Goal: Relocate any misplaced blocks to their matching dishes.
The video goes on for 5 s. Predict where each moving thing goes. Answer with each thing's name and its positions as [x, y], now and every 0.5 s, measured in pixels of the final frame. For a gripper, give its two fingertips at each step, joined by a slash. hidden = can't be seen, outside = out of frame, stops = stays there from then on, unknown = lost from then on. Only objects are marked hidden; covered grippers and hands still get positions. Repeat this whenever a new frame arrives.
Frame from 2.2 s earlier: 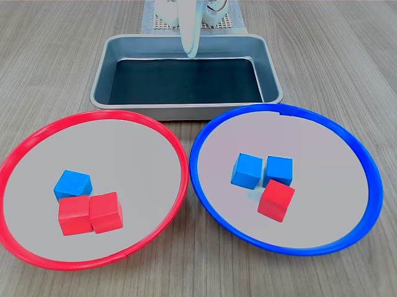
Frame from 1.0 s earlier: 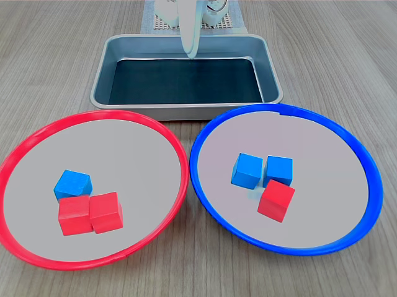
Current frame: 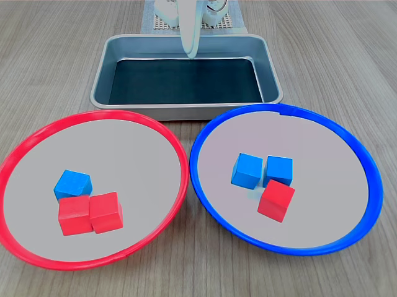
white robot gripper: [189, 53]/[192, 58] [190, 53]/[194, 58] [189, 11]/[187, 19] [146, 67]/[154, 71] [103, 113]/[118, 114] [65, 122]/[88, 123] [52, 143]/[101, 142] [42, 176]/[92, 183] [46, 184]/[91, 186] [50, 192]/[90, 189] [53, 192]/[92, 189]

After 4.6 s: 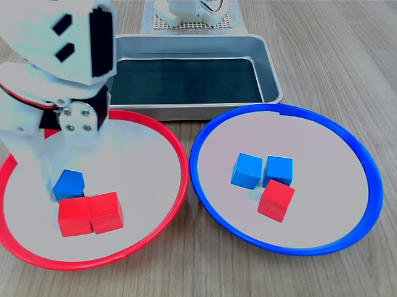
blue cube: [73, 186] [73, 187] [73, 187] [94, 155] [134, 115] [181, 127] [228, 140] [266, 150] stops
white robot gripper: [51, 194]/[89, 189] [53, 191]/[93, 189] [55, 189]/[95, 188] [78, 158]/[116, 162] [117, 120]/[155, 129] [164, 129]/[202, 137] [211, 137]/[249, 144] [251, 144]/[291, 148] [259, 143]/[313, 145] [259, 177]/[309, 172] [255, 198]/[299, 190]

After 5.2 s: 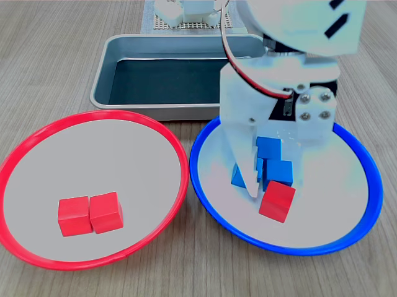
red cube: [277, 202] [266, 184] [254, 166] [147, 132] [97, 168] [97, 173] [97, 177] [97, 182] stops
white robot gripper: [254, 196]/[298, 189] [244, 179]/[286, 186] [234, 162]/[275, 183] [127, 143]/[165, 152] [77, 174]/[119, 179] [101, 136]/[135, 139] [124, 98]/[151, 100] [148, 61]/[167, 61] [205, 42]/[213, 35] [192, 37]/[195, 43] [189, 53]/[192, 57]

